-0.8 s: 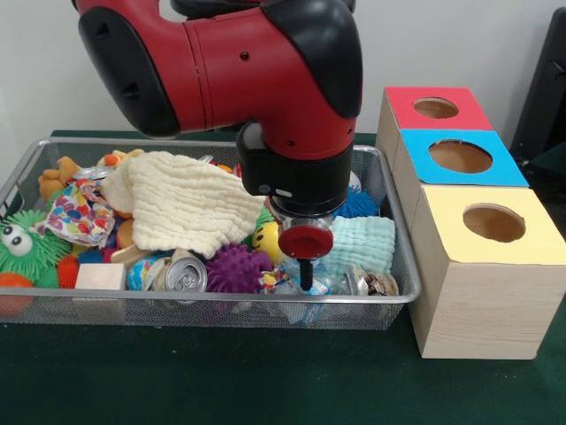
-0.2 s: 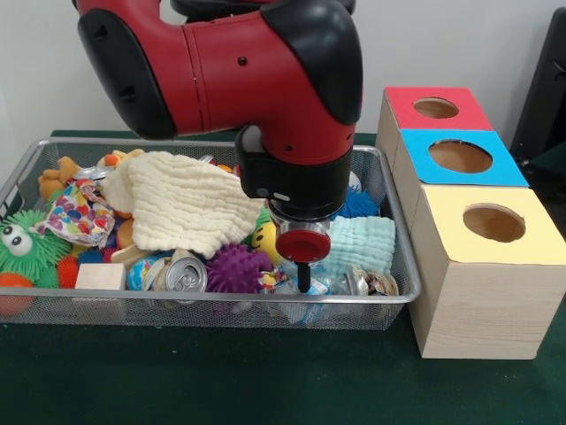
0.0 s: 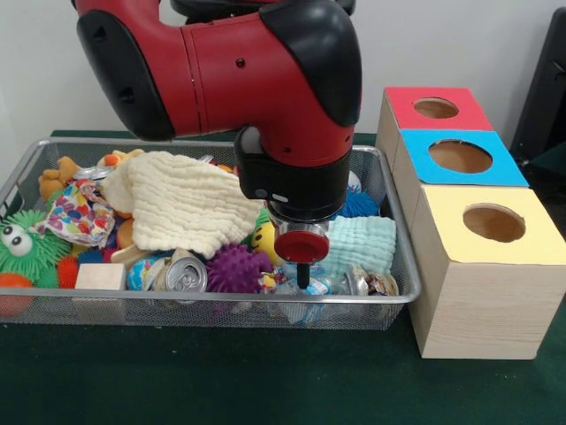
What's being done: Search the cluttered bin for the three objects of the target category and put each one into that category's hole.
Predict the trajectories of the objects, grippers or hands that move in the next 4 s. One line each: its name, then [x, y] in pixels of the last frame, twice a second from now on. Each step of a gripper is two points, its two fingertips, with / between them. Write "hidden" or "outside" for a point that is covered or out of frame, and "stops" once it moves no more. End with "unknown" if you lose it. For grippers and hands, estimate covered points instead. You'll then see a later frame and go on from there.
gripper: [310, 261]/[310, 287] [306, 273]/[306, 273] [311, 267]/[311, 267] [325, 212]/[325, 212] [357, 176]/[357, 176] [369, 192]/[369, 192] [371, 212]/[371, 212] [363, 241]/[363, 241] [333, 261]/[333, 262]

